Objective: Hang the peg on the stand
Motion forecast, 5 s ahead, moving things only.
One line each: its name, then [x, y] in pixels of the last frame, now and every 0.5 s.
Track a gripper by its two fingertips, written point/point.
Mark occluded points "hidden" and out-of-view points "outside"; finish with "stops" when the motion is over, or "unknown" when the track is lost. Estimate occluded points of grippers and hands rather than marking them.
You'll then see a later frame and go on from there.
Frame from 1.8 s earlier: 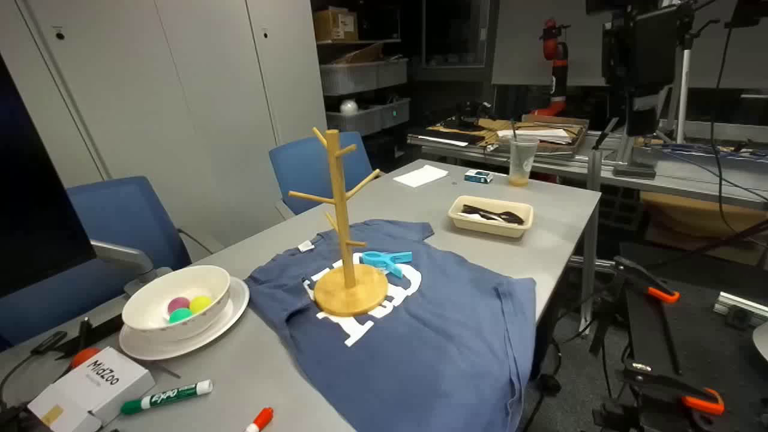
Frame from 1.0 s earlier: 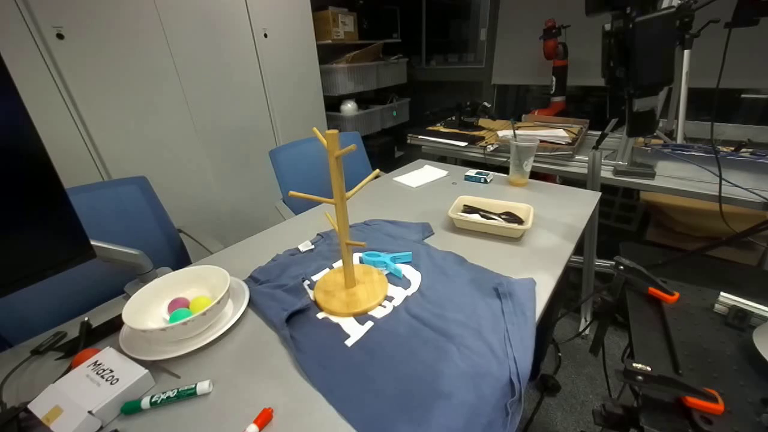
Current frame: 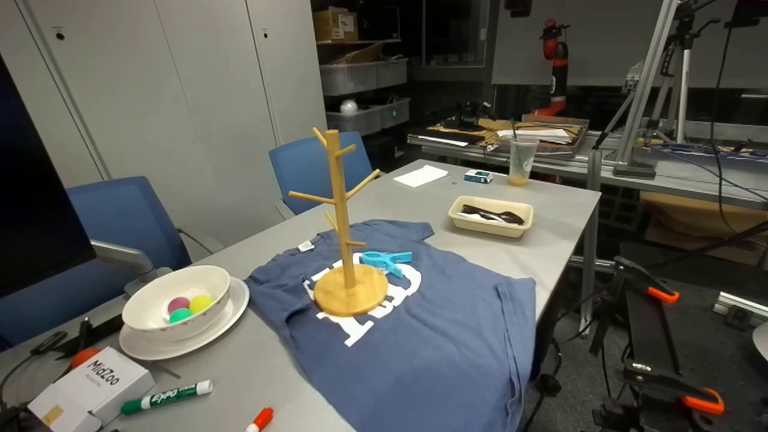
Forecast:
gripper: [519, 15]/[515, 9] [493, 17]/[481, 13] [487, 62]/[471, 67] [485, 126]/[464, 139] [485, 143]/[462, 158] [475, 155]/[451, 171] [456, 185]/[432, 199] [452, 188]/[428, 202] [451, 215]/[428, 231] [431, 226]/[409, 240] [425, 224]/[403, 236]

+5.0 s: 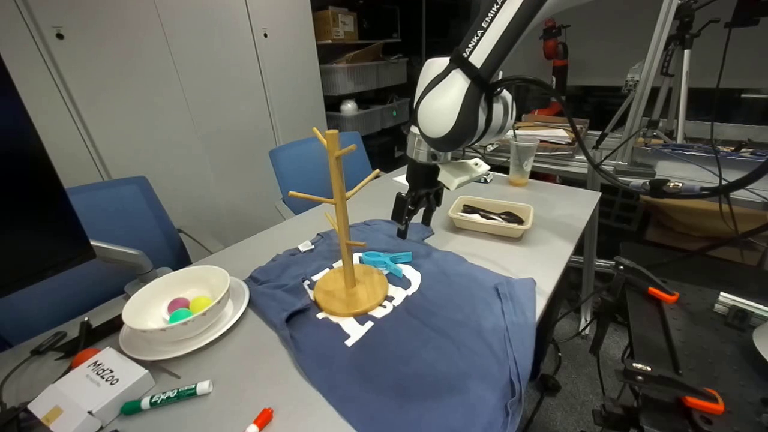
blue plastic peg: [385, 262] [385, 262] [385, 262] [385, 262] [385, 262] [385, 262] [385, 259] [391, 253] [412, 243] [430, 215] [426, 195]
gripper: [425, 224]/[403, 236] [427, 230]/[407, 245] [414, 234]/[399, 251] [397, 231]/[384, 251] [396, 240]/[384, 261] [398, 246]/[387, 268] [394, 253]/[387, 267] [397, 250]/[389, 263] [419, 239]/[411, 252] [439, 211]/[430, 222] [442, 178]/[432, 188]

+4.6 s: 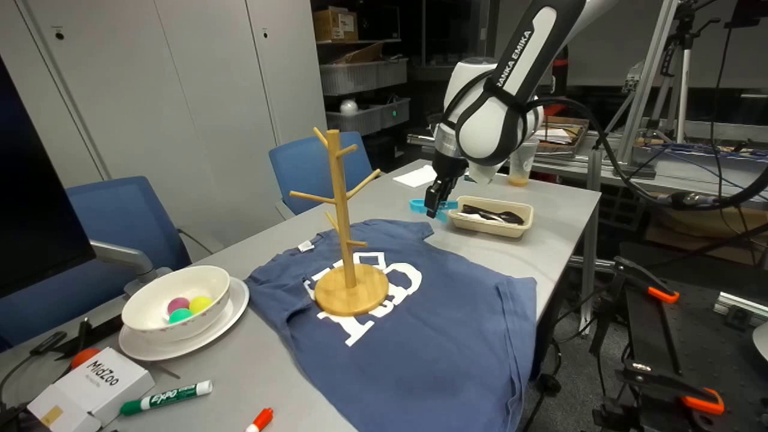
blue plastic peg: [433, 209] [425, 191] [416, 174] [410, 160] [406, 157] [404, 155] [405, 155] [407, 155] [406, 163] [404, 171] [398, 168]
gripper: [440, 204]/[431, 215] [442, 173]/[432, 182] [423, 166]/[410, 173] [419, 161]/[405, 166] [412, 158]/[397, 161] [413, 160]/[398, 162] [422, 167]/[407, 167] [415, 161]/[400, 155] [410, 168]/[394, 158] [413, 179]/[398, 168] [407, 174]/[392, 163]

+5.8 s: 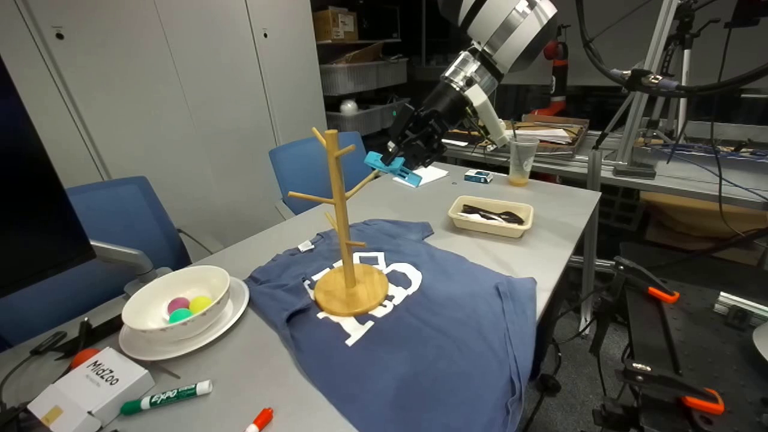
blue plastic peg: [392, 168] [394, 173] [396, 179] [392, 185] [379, 191] [350, 202] [357, 213] stops
gripper: [401, 176]/[387, 165] [404, 178]/[389, 167] [405, 187]/[390, 176] [401, 193]/[386, 182] [398, 198]/[383, 188] [406, 203]/[382, 188] [407, 201]/[383, 187] [409, 176]/[386, 168] [412, 141]/[391, 135] [417, 112]/[400, 110] [420, 89]/[409, 94]

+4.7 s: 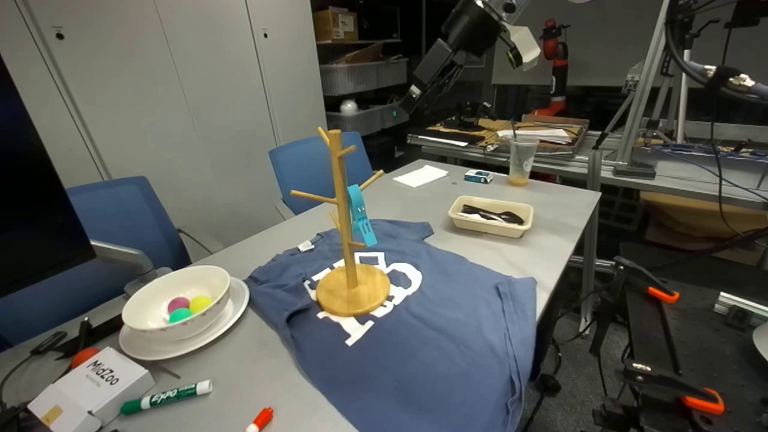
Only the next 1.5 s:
gripper: [421, 107]/[407, 109] [418, 84]/[408, 89] stops

